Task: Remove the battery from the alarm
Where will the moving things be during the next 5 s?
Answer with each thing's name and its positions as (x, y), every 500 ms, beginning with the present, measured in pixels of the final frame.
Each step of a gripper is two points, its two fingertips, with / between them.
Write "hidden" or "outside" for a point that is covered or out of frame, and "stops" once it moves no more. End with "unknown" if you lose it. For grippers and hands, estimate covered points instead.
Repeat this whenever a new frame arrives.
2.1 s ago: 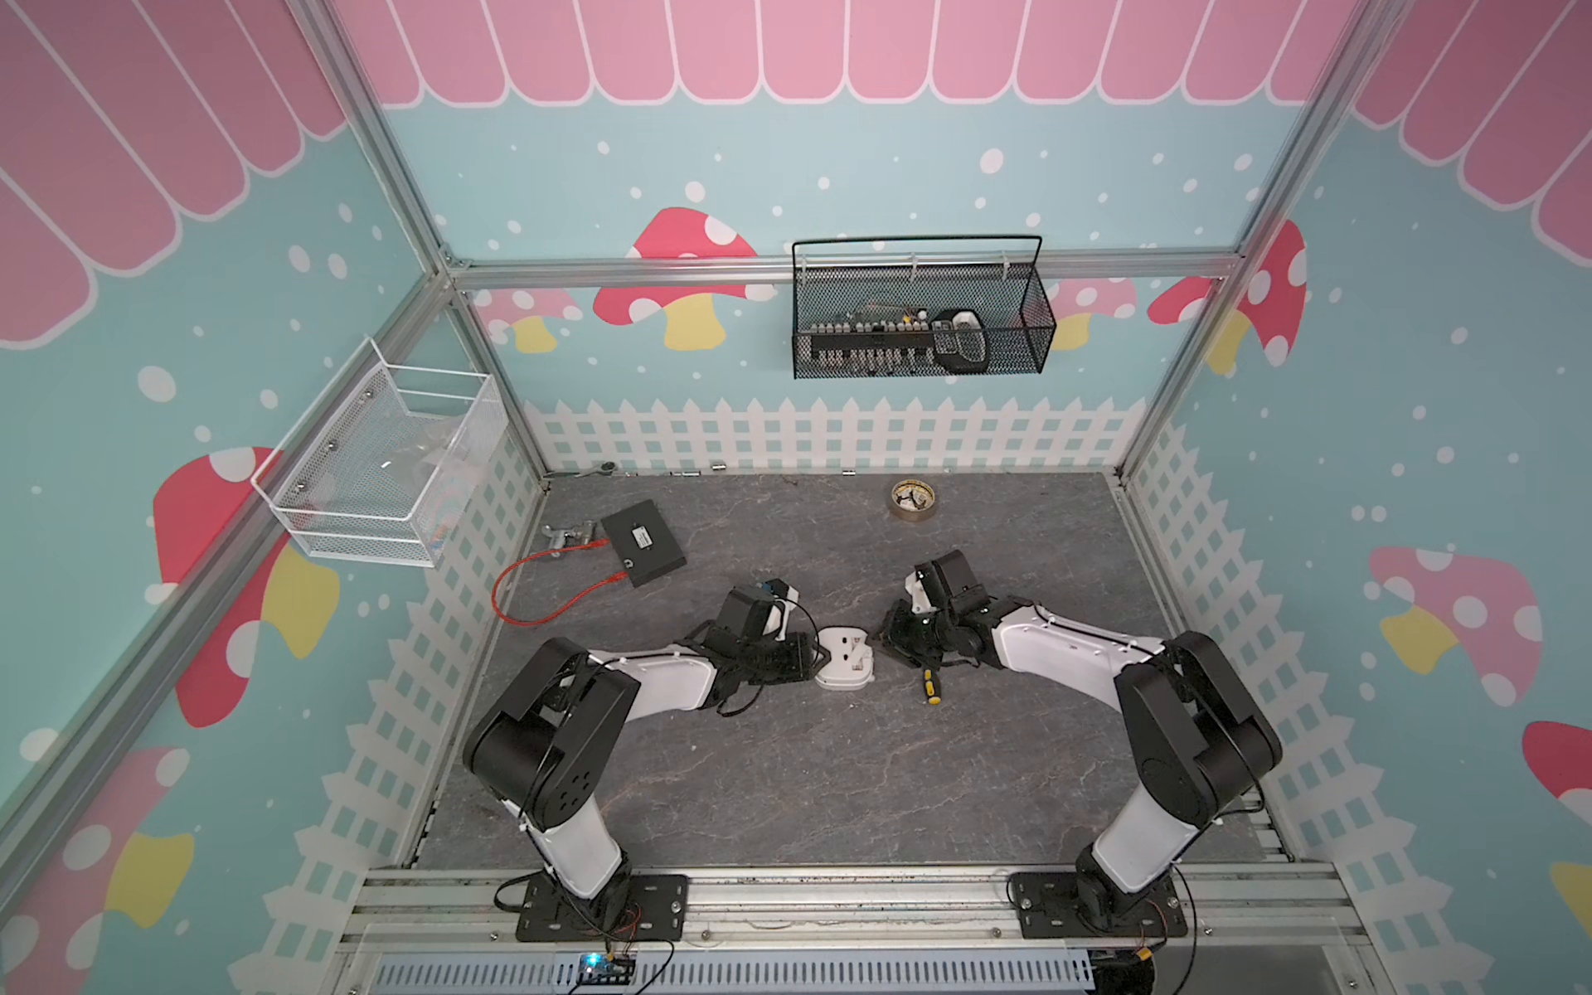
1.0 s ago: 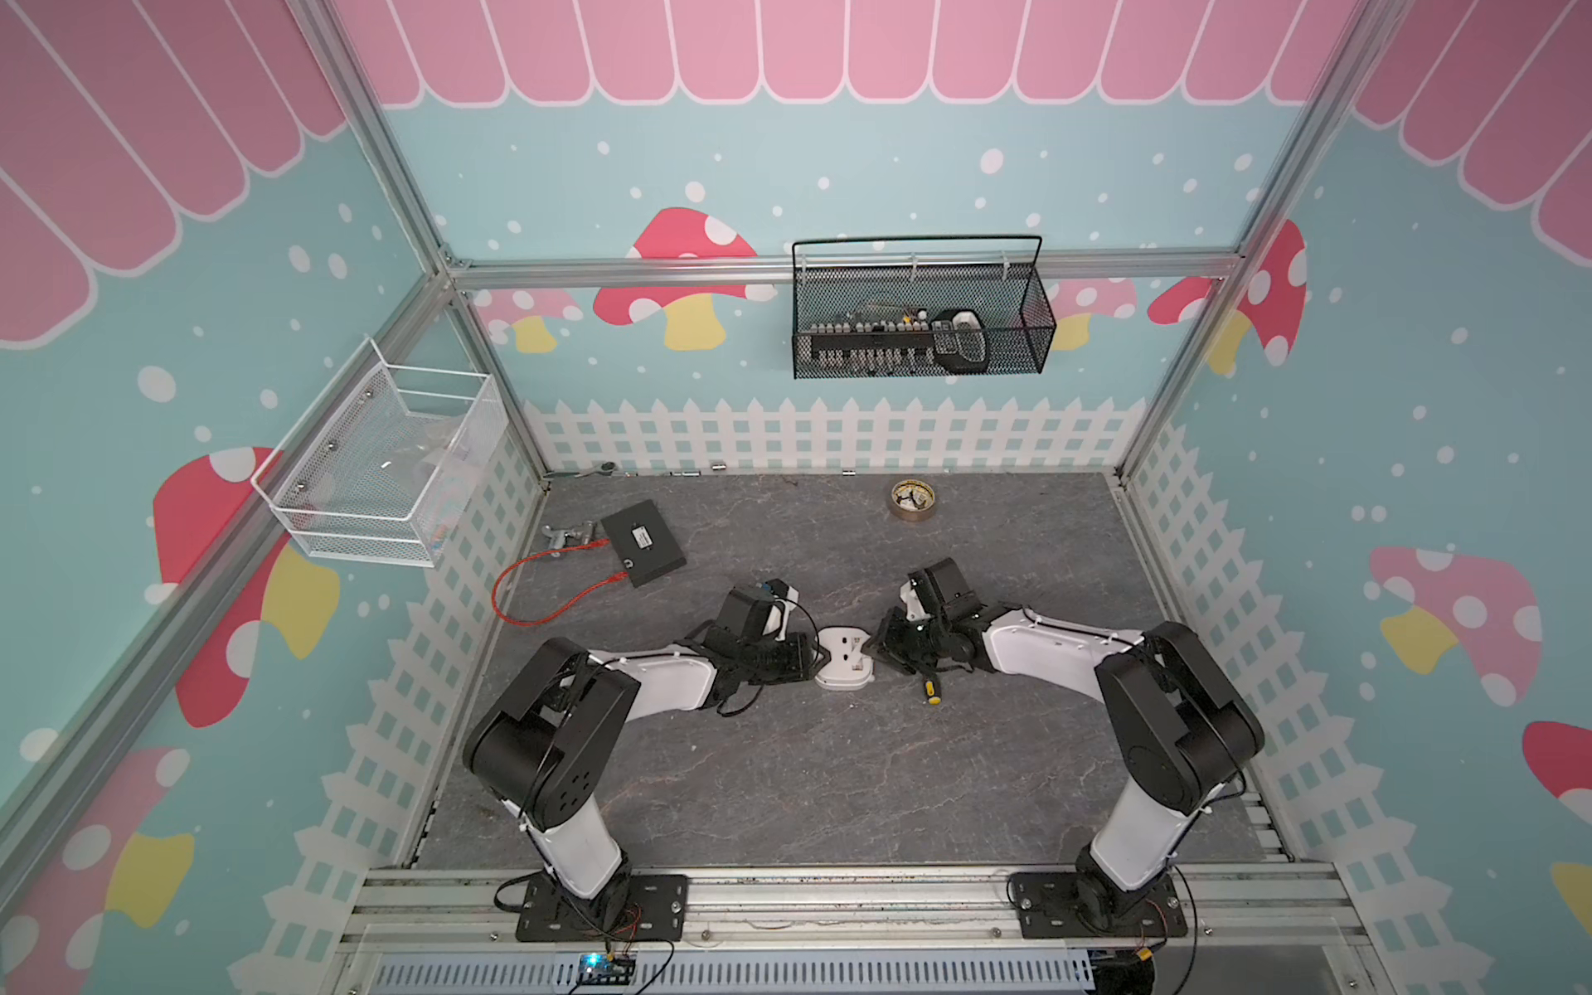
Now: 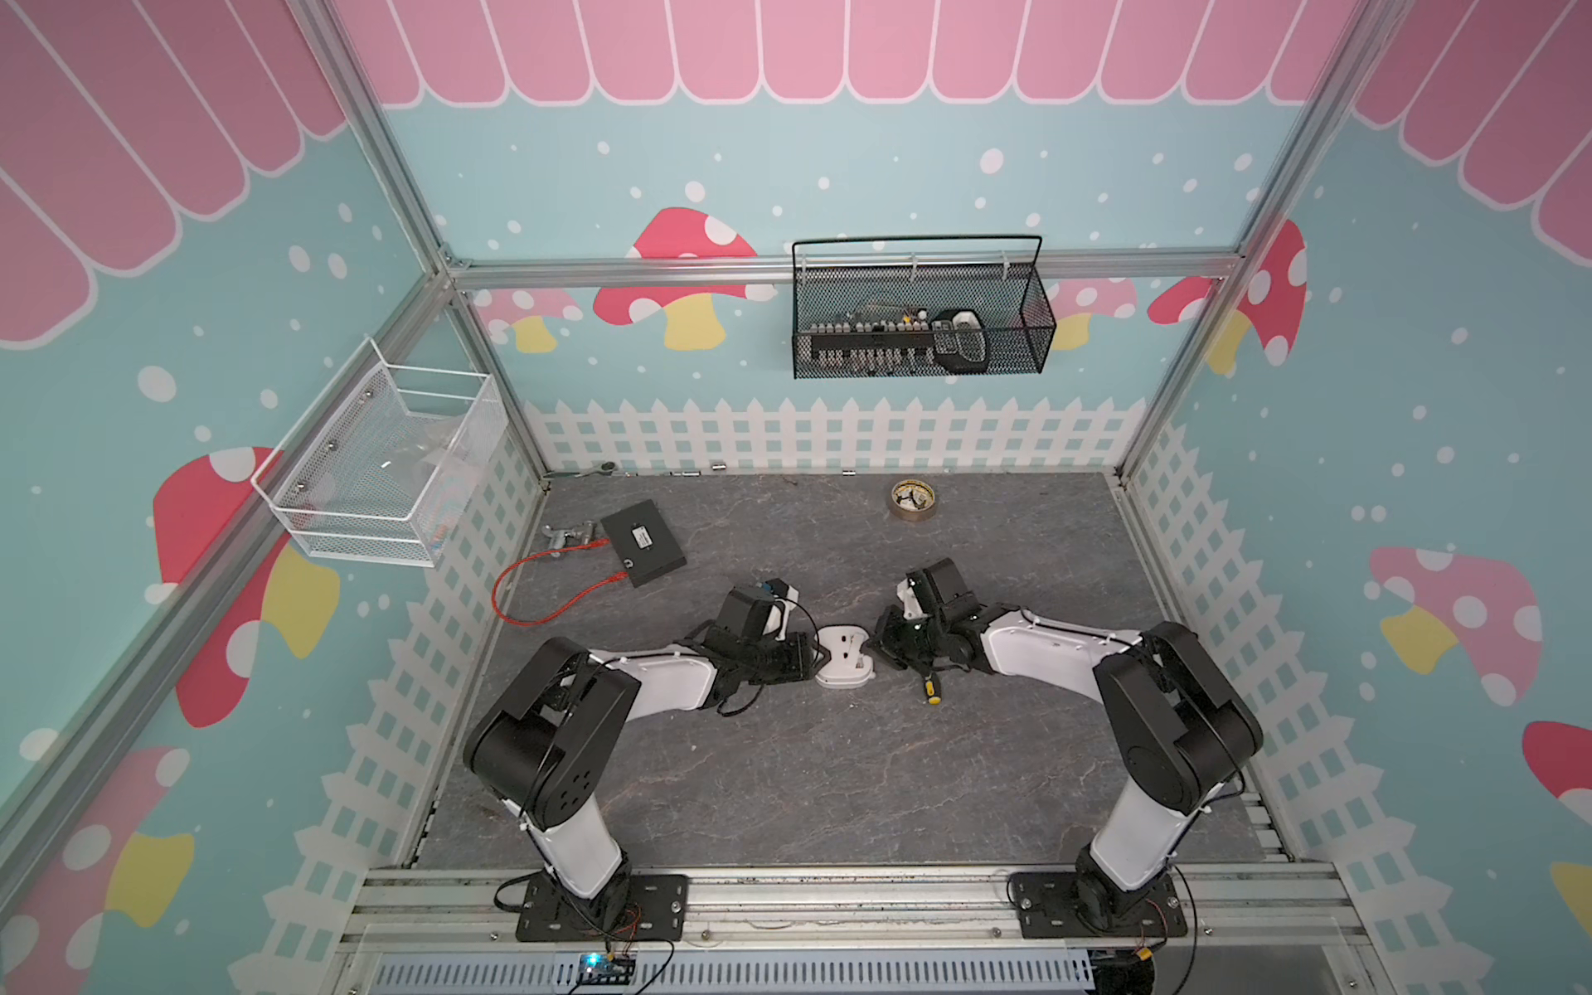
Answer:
robot's right gripper: (864, 648)/(864, 649) (893, 602)/(894, 603) (890, 624)/(891, 624) (880, 639)/(881, 639) (866, 633)/(867, 633) stops

